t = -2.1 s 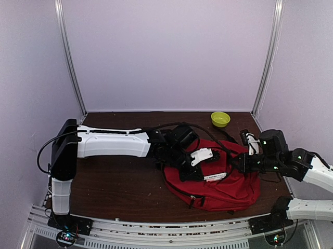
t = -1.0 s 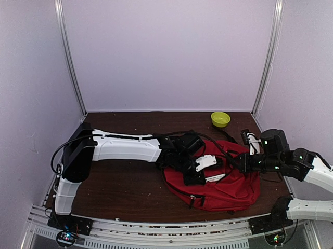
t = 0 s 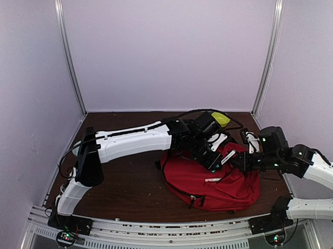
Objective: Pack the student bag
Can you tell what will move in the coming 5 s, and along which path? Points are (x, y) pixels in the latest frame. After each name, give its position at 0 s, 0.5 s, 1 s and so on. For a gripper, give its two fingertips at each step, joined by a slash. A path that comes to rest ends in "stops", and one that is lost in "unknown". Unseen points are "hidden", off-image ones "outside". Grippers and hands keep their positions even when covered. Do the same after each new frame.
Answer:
white marker with teal cap: (224, 161) (213, 172) (224, 164) hidden hidden hidden hidden hidden hidden hidden hidden
robot's left gripper: (218, 168)/(220, 169) (206, 179)/(208, 180) (224, 170)/(226, 171) (230, 176)/(239, 177) (226, 165)/(234, 170) (200, 181)/(201, 189) (201, 182)/(201, 189) (203, 176)/(203, 181) (204, 180)/(205, 186) (205, 183)/(205, 185) (206, 175)/(207, 177)

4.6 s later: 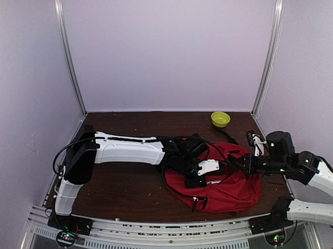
white pen with pale pink cap: (213, 182) (218, 179) (222, 176) (224, 178) hidden hidden hidden hidden hidden hidden hidden
robot's left gripper: (205, 183)/(205, 185) (208, 173)/(209, 175) (216, 179)/(217, 180) (222, 178)/(224, 179) (223, 182)/(224, 183) (223, 182)/(224, 183) (227, 182)/(233, 185) (226, 182)/(232, 188) (220, 183)/(224, 195) (218, 157)/(227, 168) (215, 153)/(226, 161)
robot's right gripper: (234, 163)/(234, 163) (233, 163)/(233, 163) (232, 163)/(232, 163) (232, 163)/(232, 163) (232, 163)/(232, 163) (232, 163)/(232, 163) (232, 163)/(232, 163) (232, 164)/(232, 164) (232, 164)/(232, 164) (230, 171)/(230, 171) (227, 173)/(232, 173)

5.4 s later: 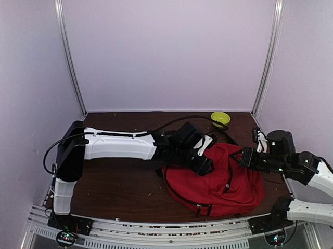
robot's left gripper: (204, 163)/(213, 170) (202, 165)/(211, 171) (195, 168)/(204, 175) (196, 168)/(205, 174) (199, 164)/(208, 171) (209, 149)/(221, 153) (215, 151)/(227, 154) (221, 153)/(228, 155) (226, 154)/(227, 154) (225, 152)/(225, 152) (219, 146)/(220, 146)
robot's right gripper: (232, 155)/(240, 158) (238, 150)/(244, 158) (235, 151)/(241, 156) (228, 155)/(232, 156) (229, 157)/(229, 157) (231, 162)/(231, 162) (232, 166)/(232, 166) (233, 166)/(233, 166) (232, 166)/(232, 166) (230, 172)/(230, 172) (231, 180)/(231, 180)

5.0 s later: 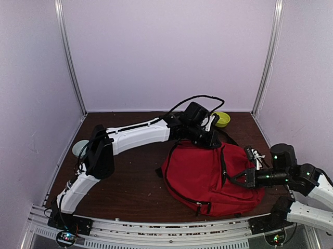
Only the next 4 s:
robot's left gripper: (219, 145)/(219, 145) (217, 146)/(217, 146) (216, 148)/(217, 148) (216, 149)/(217, 149) (212, 144)/(216, 144) (187, 136)/(201, 141) (117, 122)/(136, 129) (72, 131)/(91, 136) (67, 136)/(86, 138)
robot's right gripper: (231, 180)/(231, 180) (226, 192)/(226, 192) (222, 201)/(222, 201) (219, 207)/(219, 207) (220, 200)/(227, 196) (225, 163)/(237, 161) (246, 130)/(265, 135) (262, 126)/(281, 132) (259, 138)/(278, 142)

